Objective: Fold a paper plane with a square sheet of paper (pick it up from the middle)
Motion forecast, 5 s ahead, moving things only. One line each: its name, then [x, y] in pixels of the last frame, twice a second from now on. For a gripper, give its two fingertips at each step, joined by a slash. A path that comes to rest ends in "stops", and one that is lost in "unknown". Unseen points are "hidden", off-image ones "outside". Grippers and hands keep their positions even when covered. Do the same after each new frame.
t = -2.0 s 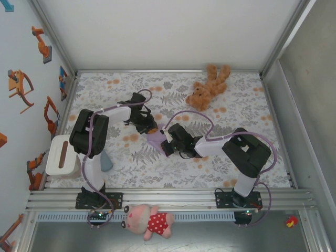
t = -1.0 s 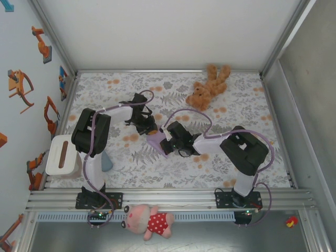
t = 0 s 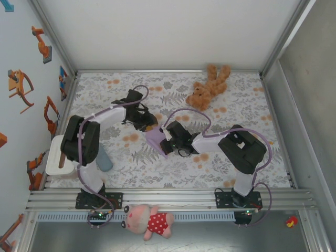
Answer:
robot's left gripper: [153, 128]/[157, 126] [148, 137]/[150, 136] [155, 141]/[156, 141] [154, 144]/[155, 144] [154, 145]/[154, 144] [153, 145]/[154, 144] [153, 146]/[154, 146] [153, 145]/[154, 144] [151, 132]/[152, 131] stops

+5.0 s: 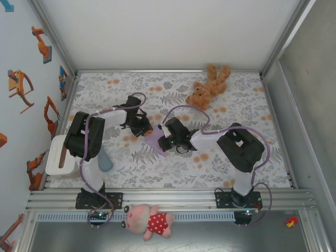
robot's left gripper: [151, 133]/[152, 132] [150, 131]/[152, 130] [152, 140]/[153, 139] [153, 143]/[154, 143] [151, 145]/[152, 144] stops
robot's right gripper: [159, 143]/[159, 143] [160, 144]/[160, 144] [160, 144]/[160, 144] [159, 144]/[159, 144] [159, 144]/[159, 144] [159, 144]/[159, 144] [164, 137]/[168, 136] [157, 145]/[157, 145] [157, 150]/[157, 150] stops

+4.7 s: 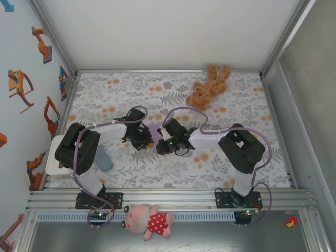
robot's left gripper: [152, 145]/[152, 145] [152, 145]/[152, 145] [152, 145]/[152, 145] [151, 141]/[153, 140] [156, 144]/[157, 144] [156, 147]/[156, 146] [145, 141]/[146, 140] [148, 135]/[148, 134] [153, 144]/[153, 144] stops

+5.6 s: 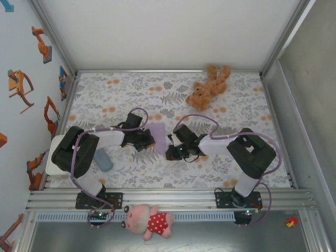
robot's left gripper: [154, 144]/[154, 144] [152, 139]/[156, 137] [143, 139]/[150, 132] [143, 140]/[151, 133] [146, 142]/[151, 137] [148, 140]/[152, 136] [151, 138]/[154, 134] [151, 139]/[151, 139] stops
robot's right gripper: [166, 158]/[166, 158] [169, 141]/[169, 141] [157, 143]/[159, 143] [158, 144]/[160, 145] [158, 145]/[160, 145] [157, 144]/[159, 145] [158, 145]/[159, 145] [158, 144]/[160, 145] [163, 141]/[169, 139] [158, 150]/[163, 147] [156, 147]/[160, 145]

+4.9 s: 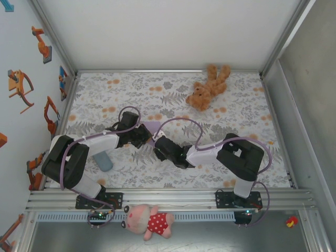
robot's left gripper: [151, 137]/[151, 137] [151, 138]/[152, 137] [139, 133]/[144, 126] [137, 143]/[143, 136] [143, 145]/[150, 140] [149, 139]/[153, 135] [150, 139]/[155, 136] stops
robot's right gripper: [156, 148]/[161, 145] [157, 146]/[160, 144] [159, 149]/[159, 149] [157, 148]/[157, 148] [157, 146]/[157, 146] [158, 145]/[158, 145] [158, 145]/[158, 145] [159, 144]/[159, 145] [161, 143]/[165, 143] [158, 143]/[163, 142] [158, 144]/[162, 143]

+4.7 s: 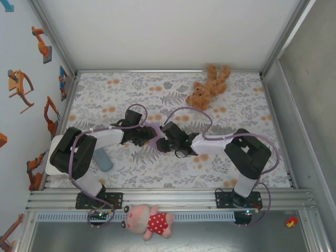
robot's left gripper: [149, 140]/[156, 137] [150, 141]/[156, 137] [150, 141]/[156, 136] [144, 142]/[151, 137] [145, 141]/[150, 137] [152, 141]/[153, 140] [156, 138]/[157, 137] stops
robot's right gripper: [158, 144]/[163, 143] [158, 145]/[162, 144] [158, 144]/[159, 144] [157, 145]/[157, 145] [157, 147]/[157, 147] [157, 147]/[157, 147] [157, 148]/[157, 148] [157, 148]/[158, 148] [158, 148]/[160, 148] [160, 151]/[162, 152] [161, 151]/[163, 151]

